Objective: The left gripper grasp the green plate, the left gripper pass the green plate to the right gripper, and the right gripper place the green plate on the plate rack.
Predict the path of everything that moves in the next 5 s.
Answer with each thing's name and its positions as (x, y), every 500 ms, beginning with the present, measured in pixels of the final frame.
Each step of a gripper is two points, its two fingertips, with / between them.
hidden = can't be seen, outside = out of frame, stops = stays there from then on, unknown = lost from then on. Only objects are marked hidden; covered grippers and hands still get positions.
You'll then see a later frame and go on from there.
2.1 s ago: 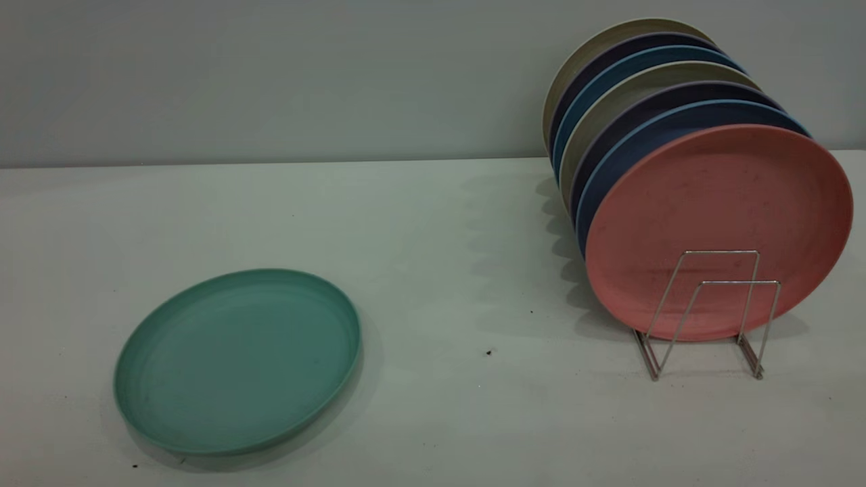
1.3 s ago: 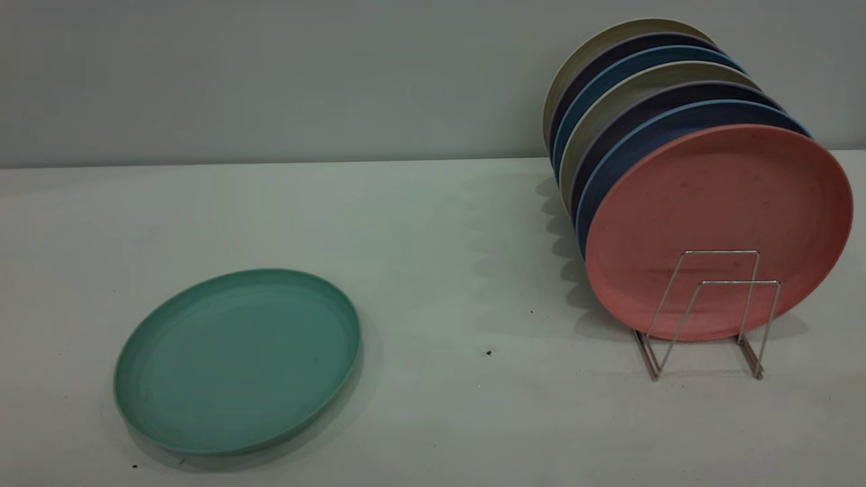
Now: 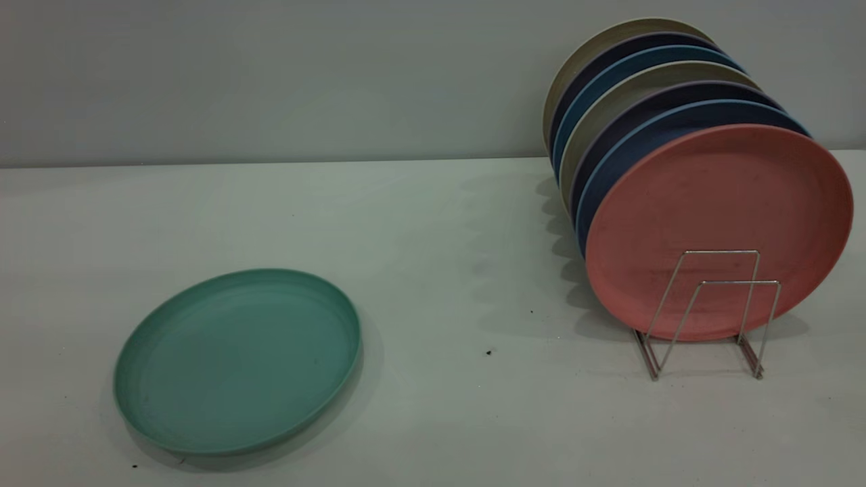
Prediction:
green plate: (238, 361) (238, 361) (238, 361) (238, 361) (238, 361) (246, 362) (240, 329) (265, 261) (287, 239) (307, 231) (353, 215)
robot's left gripper: outside outside outside (70, 325)/(119, 314) (110, 380)/(154, 367) (150, 371)/(166, 365) (155, 301)/(156, 301) (190, 212)/(191, 212) (205, 204)/(206, 205) (238, 191)/(239, 191) (242, 189)/(250, 190)
robot's right gripper: outside outside (518, 179)/(569, 167) (462, 189)/(512, 180) (462, 189)/(512, 180) (462, 189)/(512, 180) (466, 184)/(517, 178) (434, 173)/(476, 170) (381, 212)/(421, 218) (367, 190)/(395, 198) (384, 195)/(396, 197)

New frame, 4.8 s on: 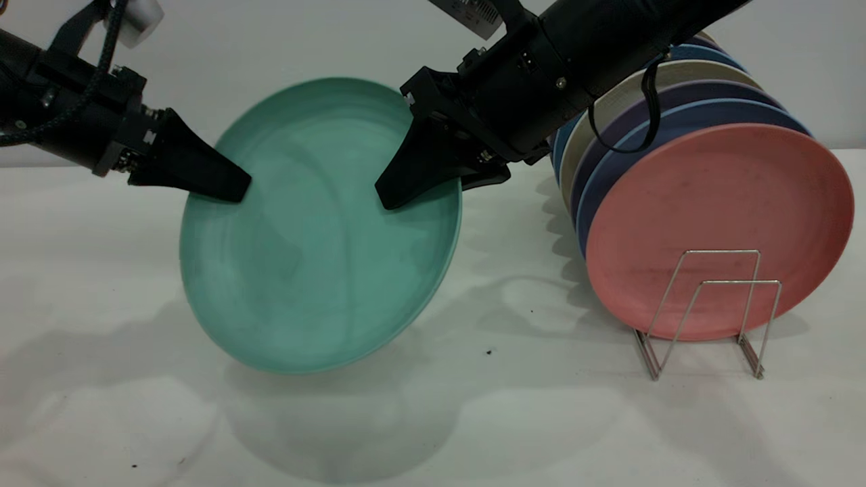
green plate: (321, 226) (423, 193) (525, 159) (659, 111) (725, 97) (721, 124) (728, 137) (736, 151) (734, 173) (724, 200) (725, 225)
robot's left gripper: (243, 189)/(245, 190) (240, 178)/(257, 175) (196, 86)/(212, 90) (187, 84)/(204, 89) stops
robot's right gripper: (384, 195)/(397, 198) (398, 208)/(406, 208) (522, 143)/(524, 138) (692, 32)/(688, 21) (786, 10)/(784, 1) (767, 68)/(767, 58) (798, 71)/(798, 61) (797, 89)/(797, 79) (787, 108)/(788, 99) (784, 121)/(785, 100) (785, 111)/(787, 81)

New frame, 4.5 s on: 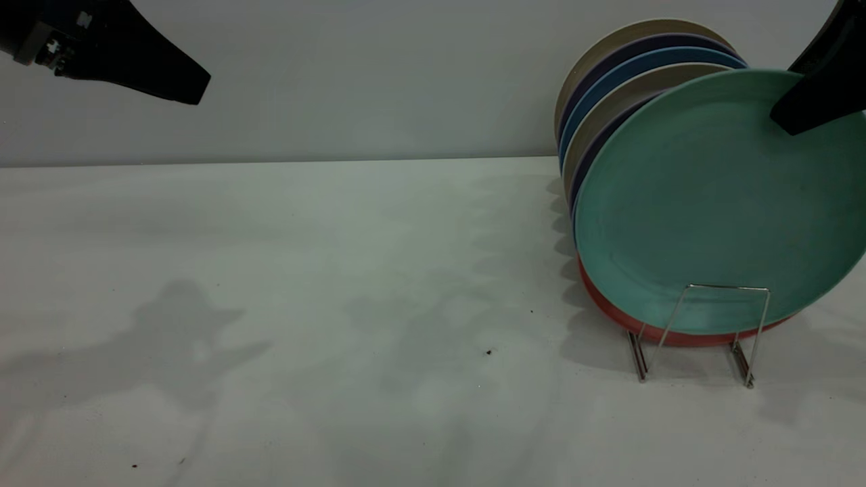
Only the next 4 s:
green plate: (724, 202) (725, 226) (726, 251) (727, 265) stops
robot's left gripper: (184, 84)/(204, 88) (184, 84)/(204, 88) (76, 0)/outside outside outside outside outside outside outside
robot's right gripper: (784, 122)/(785, 100) (786, 108)/(788, 78) outside outside outside outside outside outside outside

